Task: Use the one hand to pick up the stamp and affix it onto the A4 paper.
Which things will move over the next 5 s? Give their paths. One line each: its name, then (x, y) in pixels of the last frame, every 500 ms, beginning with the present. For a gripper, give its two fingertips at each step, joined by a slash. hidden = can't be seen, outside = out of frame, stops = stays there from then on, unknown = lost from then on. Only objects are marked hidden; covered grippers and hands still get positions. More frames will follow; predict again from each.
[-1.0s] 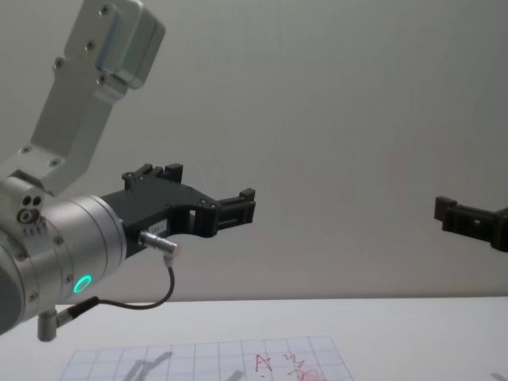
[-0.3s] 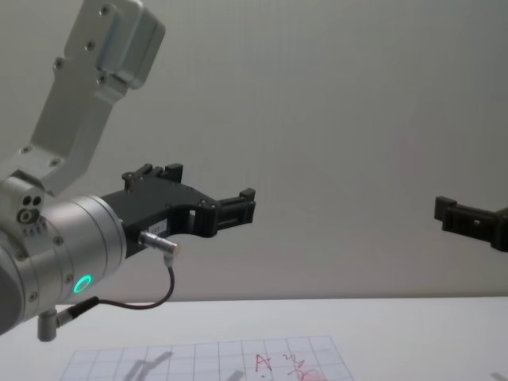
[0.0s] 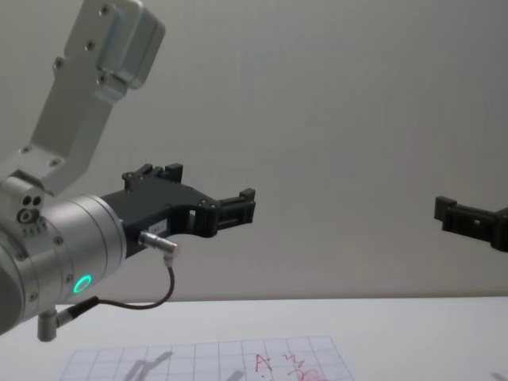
wooden stamp: hidden hidden hidden hidden hidden hidden hidden hidden hidden (486, 305) (415, 305)
right gripper: (441, 208)/(506, 192) (441, 208)/(506, 192) (464, 214)/(506, 198) outside outside outside outside outside outside (464, 311)/(488, 302) (393, 312)/(417, 302)

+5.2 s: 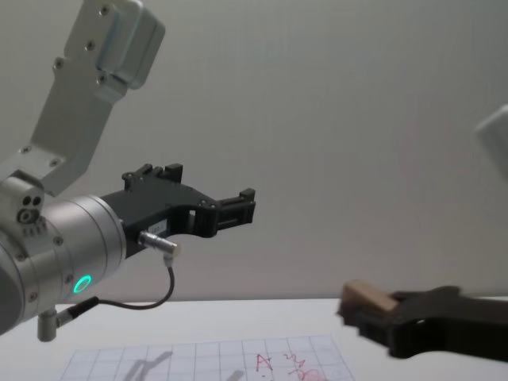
wooden stamp: (367, 306) (317, 352) (308, 378) hidden hidden (416, 256) (495, 252) hidden hidden hidden hidden
right gripper: (345, 312)/(370, 302) (300, 360)/(324, 352) (294, 379)/(317, 379) outside outside (400, 264)/(424, 255) (483, 261)/(506, 252) outside outside outside outside

